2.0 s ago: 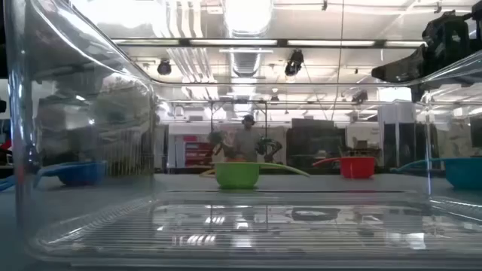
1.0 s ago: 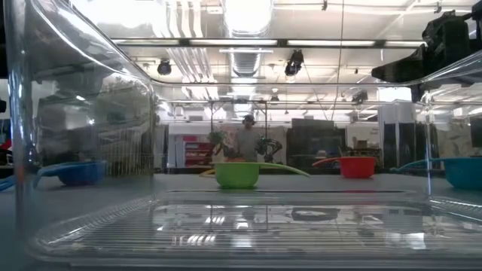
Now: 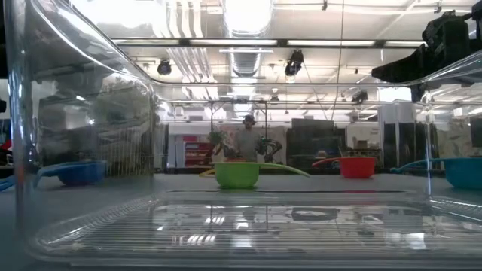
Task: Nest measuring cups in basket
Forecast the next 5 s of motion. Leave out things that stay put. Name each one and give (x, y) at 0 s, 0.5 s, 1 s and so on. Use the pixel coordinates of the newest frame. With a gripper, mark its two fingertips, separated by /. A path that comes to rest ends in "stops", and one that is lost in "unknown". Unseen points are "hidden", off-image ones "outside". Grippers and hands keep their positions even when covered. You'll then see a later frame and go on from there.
robot's right gripper: (373, 87)/(373, 87) (373, 87)/(373, 87) (373, 87)/(373, 87) (373, 87)/(373, 87) (372, 84)/(372, 84) (368, 40)/(368, 40) (338, 47)/(338, 47) (329, 25)/(329, 25) (326, 4)/(326, 4) (307, 64)/(301, 68) (296, 92)/(292, 94)

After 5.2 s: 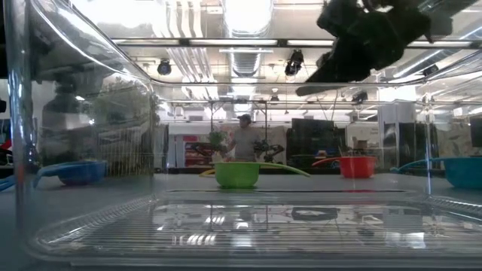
robot's right gripper: (304, 90)/(299, 94) (331, 98)/(327, 102) (365, 120)/(364, 123) (395, 132)/(394, 133) (447, 138)/(443, 139) (457, 145)/(450, 145) outside/(473, 134) outside outside outside outside

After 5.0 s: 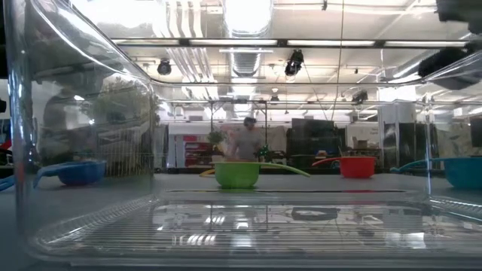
purple measuring cup: hidden (473, 105) (401, 71) (367, 116) (332, 161) (331, 163) stops
robot's left gripper: (121, 67)/(121, 67) (121, 67)/(121, 67) (121, 67)/(121, 67) (121, 67)/(121, 67) (121, 67)/(121, 67) (121, 67)/(121, 67) (121, 67)/(121, 67) (121, 67)/(121, 67) (126, 49)/(126, 49) outside (241, 22)/(241, 22)
robot's right gripper: outside outside/(480, 91) (391, 62)/(390, 63) (331, 86)/(331, 87) (329, 149)/(329, 150) (326, 138)/(326, 142) (308, 53)/(304, 62) (348, 9)/(338, 21) (395, 7)/(380, 22) (399, 15)/(383, 29) (399, 24)/(384, 37)

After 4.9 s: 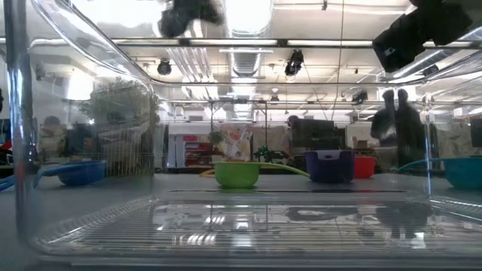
orange measuring cup: hidden hidden hidden hidden hidden hidden hidden hidden (167, 27) (268, 77) (285, 85)
robot's left gripper: (223, 24)/(223, 24) (197, 24)/(197, 24) (55, 3)/(55, 3) outside outside outside outside outside (158, 42)/(158, 42) (256, 83)/(256, 83) (274, 82)/(274, 82)
robot's right gripper: (400, 25)/(384, 38) (406, 38)/(390, 50) (402, 26)/(385, 39) (402, 24)/(386, 38) (402, 30)/(386, 43) (403, 31)/(386, 44) (403, 32)/(387, 46) (403, 32)/(387, 46) (405, 37)/(389, 49) (388, 39)/(378, 50) (355, 41)/(355, 49)

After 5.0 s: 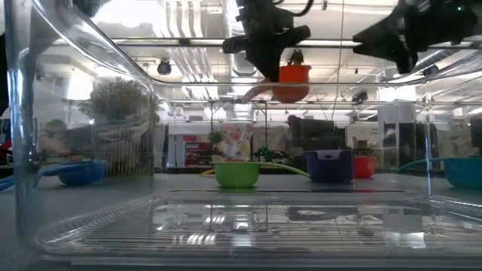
orange measuring cup: (285, 85) (292, 86) (292, 86) (300, 90) (335, 102) (341, 110) (329, 133) (327, 147) (327, 154) (327, 161) (327, 161)
robot's left gripper: (274, 82)/(274, 82) (280, 83)/(280, 83) (281, 79)/(281, 79) (262, 71)/(273, 72) (240, 3)/(255, 1) outside outside (207, 2)/outside (204, 19)/(206, 5) (205, 35)/(208, 26) (216, 45)/(218, 40)
robot's right gripper: (355, 41)/(355, 49) (330, 60)/(340, 71) (305, 74)/(315, 81) (315, 76)/(315, 76) (343, 76)/(343, 77) (339, 94)/(339, 94) (329, 126)/(329, 126) (326, 128)/(327, 134) (321, 94)/(321, 102) (330, 93)/(329, 102) (328, 84)/(328, 93)

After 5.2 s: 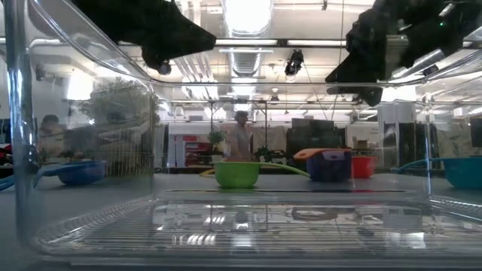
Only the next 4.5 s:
red measuring cup: (355, 166) (355, 166) (355, 166) (355, 166) (355, 166) (355, 166) (358, 165) (330, 129) (319, 120) (324, 128)
robot's left gripper: (212, 44)/(213, 40) (214, 39)/(214, 36) (231, 76)/(232, 74) (227, 68)/(227, 66) (206, 62)/(206, 60) (207, 68)/(208, 66) stops
robot's right gripper: (328, 81)/(328, 90) (348, 91)/(351, 96) (358, 122)/(365, 123) (353, 141)/(361, 140) (350, 151)/(358, 150) (350, 157)/(356, 156) (349, 156)/(349, 156) (324, 108)/(324, 108) (318, 104)/(318, 104) (329, 115)/(329, 115)

